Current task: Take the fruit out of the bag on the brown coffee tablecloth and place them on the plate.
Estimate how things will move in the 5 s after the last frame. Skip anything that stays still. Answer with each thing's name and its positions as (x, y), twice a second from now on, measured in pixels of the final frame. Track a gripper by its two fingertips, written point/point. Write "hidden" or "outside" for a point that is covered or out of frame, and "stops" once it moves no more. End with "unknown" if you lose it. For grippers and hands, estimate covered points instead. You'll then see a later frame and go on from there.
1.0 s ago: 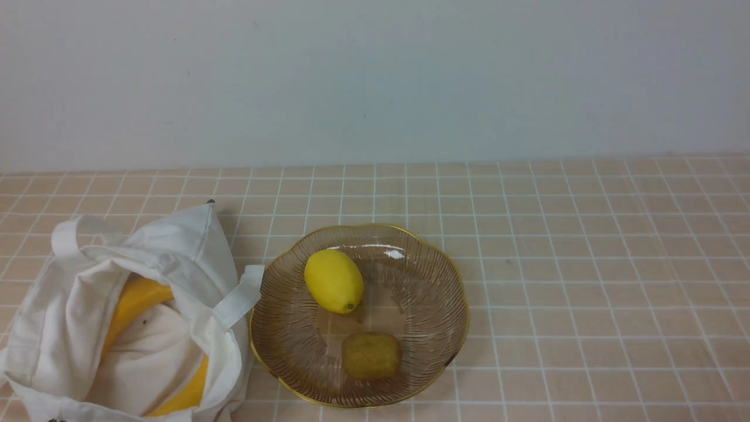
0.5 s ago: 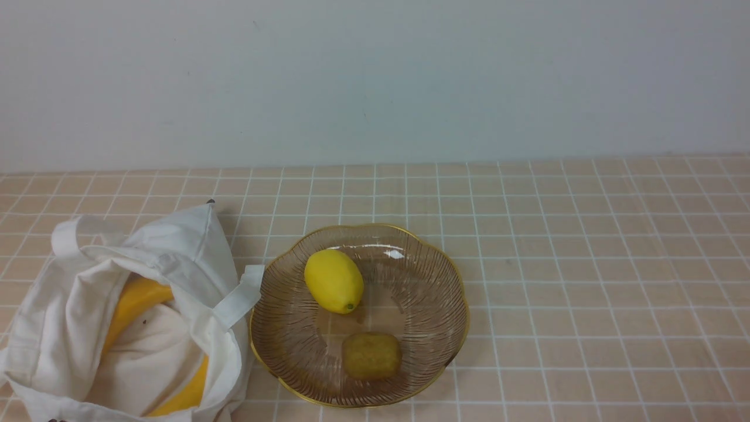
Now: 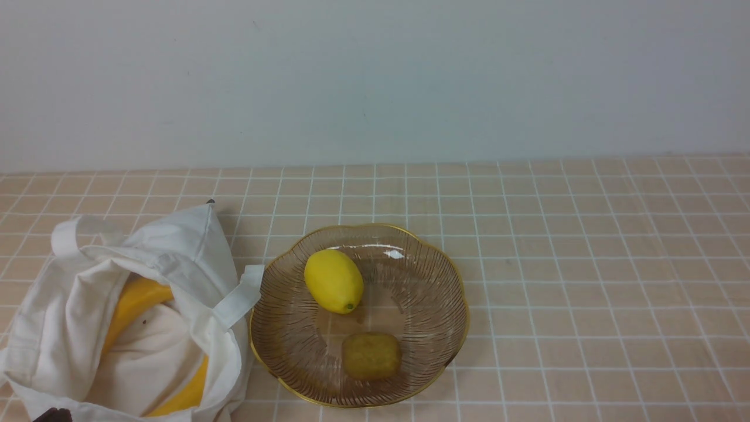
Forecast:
yellow banana with green tip: (184, 382) (184, 382) (184, 382) (184, 382) (184, 383) (184, 384) (170, 358) (83, 301) (94, 265) (285, 209) (334, 284)
robot's left gripper: outside outside (151, 323)/(151, 323) (187, 370)/(187, 370) (181, 371)/(205, 379) (189, 397)/(223, 411) (180, 368)/(201, 379) (91, 299)/(117, 314) (69, 228)/(102, 240) (299, 195)/(324, 210) (360, 277)/(379, 294)

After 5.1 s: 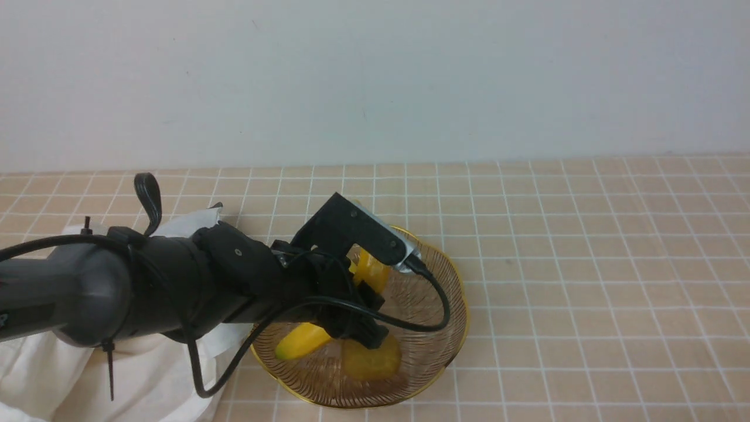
yellow banana with green tip: (345, 306) (360, 326) stops
robot's left gripper: (358, 286)/(379, 304) (347, 255)/(394, 292) (287, 51)/(288, 52) outside outside outside outside outside outside stops

